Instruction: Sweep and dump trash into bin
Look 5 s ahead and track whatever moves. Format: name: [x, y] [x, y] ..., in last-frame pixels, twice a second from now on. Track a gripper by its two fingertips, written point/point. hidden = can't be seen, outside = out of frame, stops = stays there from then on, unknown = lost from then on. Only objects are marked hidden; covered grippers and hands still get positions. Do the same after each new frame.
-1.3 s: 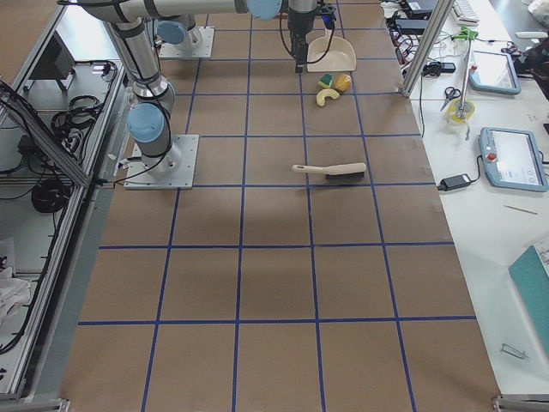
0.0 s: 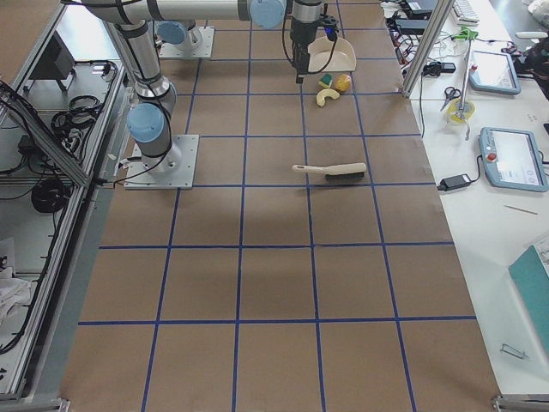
robot's left gripper: outside outside outside/[281, 2] outside/[286, 2] outside/[300, 4] [322, 5]/[306, 9] [327, 16]/[309, 17] [333, 22]/[316, 24] [334, 27]/[317, 28] stops
robot's right gripper: [295, 68]/[299, 84] [295, 89]/[298, 106] [295, 100]/[298, 118] [294, 116]/[299, 135] [297, 138]/[305, 157] [300, 146]/[307, 165] [300, 154]/[306, 175] [302, 163]/[307, 183] [307, 164]/[310, 183] [308, 165]/[310, 182] [308, 165]/[311, 178]

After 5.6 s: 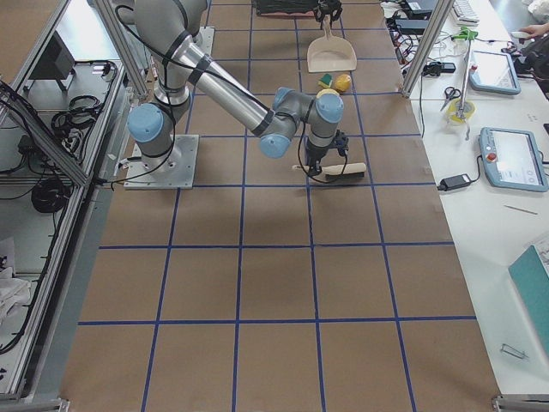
cream hand brush with black bristles: [335, 170] [337, 161] [339, 150] [334, 125] [330, 116] [325, 107] [322, 98] [326, 88] [326, 77] [322, 67] [318, 57]
green and yellow sponge: [325, 81] hidden hidden hidden hidden hidden [326, 80] [329, 76] [330, 71] [329, 65] [327, 59]
yellow-orange toy potato: [342, 83] hidden hidden [342, 83] [342, 83] [342, 83] [343, 83] [348, 79] [350, 77] stops
pale yellow curved peel: [327, 96] hidden hidden hidden hidden hidden [328, 94] [328, 85] [328, 78] [326, 72] [324, 67]
robot's right gripper: [308, 167]/[310, 177] [310, 168]/[312, 174] [315, 145]/[315, 151] [311, 116]/[310, 121] [303, 99]/[302, 103] [300, 93]/[300, 97] [300, 92]/[299, 96] [304, 82]/[303, 87] [305, 71]/[304, 75] [300, 63]/[299, 67] [295, 50]/[294, 54]

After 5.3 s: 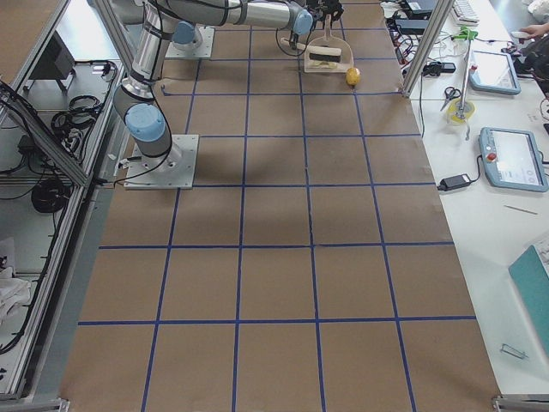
cream hand brush with black bristles: [316, 51] [326, 57] [336, 63] [344, 76] [351, 81] [354, 81] [346, 72] [344, 68] [346, 68] [348, 70] [353, 91]
beige dustpan: [329, 52] [329, 52] [329, 52] [329, 52] [329, 52] [329, 52] [329, 52] [329, 52] [329, 52] [329, 51] [332, 35]
yellow-orange toy potato: [353, 77] [353, 77] [353, 77] [353, 77] [352, 76] [349, 73] [343, 66] [341, 62] [341, 60] [341, 58] hidden
robot's right gripper: [296, 46]/[295, 50] [303, 46]/[302, 50] [312, 58]/[312, 62] [321, 76]/[322, 80] [328, 83]/[330, 86] [333, 84]/[335, 87] [326, 75]/[327, 79] [316, 66]/[317, 70] [312, 63]/[313, 66] [325, 68]/[326, 72] [329, 88]/[330, 92]

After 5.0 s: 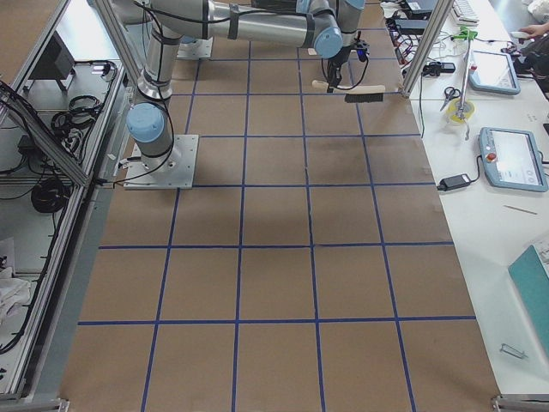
cream hand brush with black bristles: [353, 91] [351, 118] [348, 145] [345, 161] [343, 166] [342, 168] stops
beige dustpan: [332, 35] hidden hidden hidden hidden hidden hidden hidden hidden [319, 16] [325, 43]
robot's left gripper: [330, 19]/[324, 19] outside outside outside outside outside outside outside outside outside [331, 19]/[324, 19]
robot's right gripper: [329, 88]/[330, 93] [326, 125]/[327, 130] [322, 150]/[322, 155] [320, 161]/[321, 166] [317, 164]/[317, 169] [317, 165]/[317, 170] [316, 167]/[317, 172] [316, 168]/[316, 174] [316, 167]/[316, 175] [320, 158]/[322, 176] [322, 137]/[325, 156]

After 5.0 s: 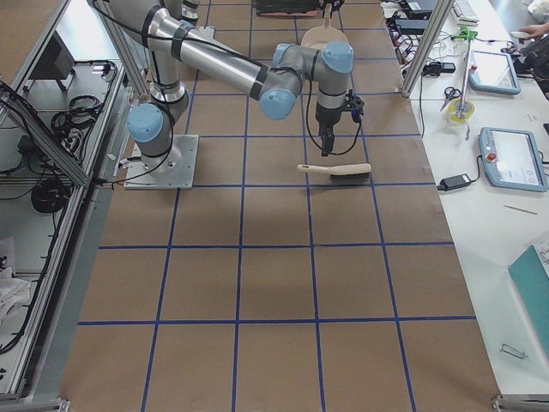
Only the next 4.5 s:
robot's left gripper: [331, 19]/[324, 19] [332, 25]/[326, 25] [332, 26]/[326, 26] [331, 26]/[325, 26] [334, 26]/[320, 25] [332, 7]/[315, 9] outside outside outside outside
robot's right gripper: [322, 137]/[325, 156] [310, 111]/[312, 129] [310, 91]/[311, 110] [304, 71]/[309, 87] [302, 69]/[307, 85] [302, 68]/[306, 83] [301, 68]/[306, 83] [300, 67]/[304, 83] [295, 62]/[299, 79] [292, 60]/[294, 78]

